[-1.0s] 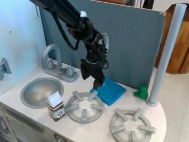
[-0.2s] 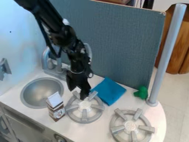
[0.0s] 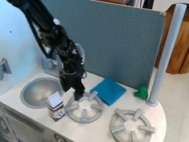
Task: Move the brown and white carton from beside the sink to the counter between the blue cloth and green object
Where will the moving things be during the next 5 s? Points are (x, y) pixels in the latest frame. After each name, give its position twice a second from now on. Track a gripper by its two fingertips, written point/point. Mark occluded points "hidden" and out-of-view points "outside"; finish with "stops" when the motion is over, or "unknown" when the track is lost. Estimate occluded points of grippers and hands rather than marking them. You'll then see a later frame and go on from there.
brown and white carton: (56, 107) (56, 107) (56, 107) (56, 107) (55, 107) (55, 106) (61, 102) (81, 92) (114, 87) (123, 88) (129, 91)
black robot gripper: (65, 91)/(77, 100) (54, 89)/(64, 99) (51, 89)/(60, 99) (50, 92)/(58, 103) (48, 96)/(57, 106) (48, 98)/(56, 107) (55, 93)/(62, 103) (76, 83)/(82, 93) (111, 81)/(117, 89) (121, 81)/(127, 90) (127, 84)/(133, 93)

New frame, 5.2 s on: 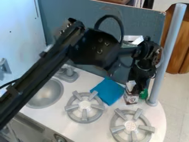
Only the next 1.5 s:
brown and white carton: (131, 92) (134, 95) (131, 96) (129, 96)
black robot gripper: (129, 86)/(135, 94) (131, 89)/(137, 97) (124, 85)/(131, 96) (114, 73)/(121, 84)

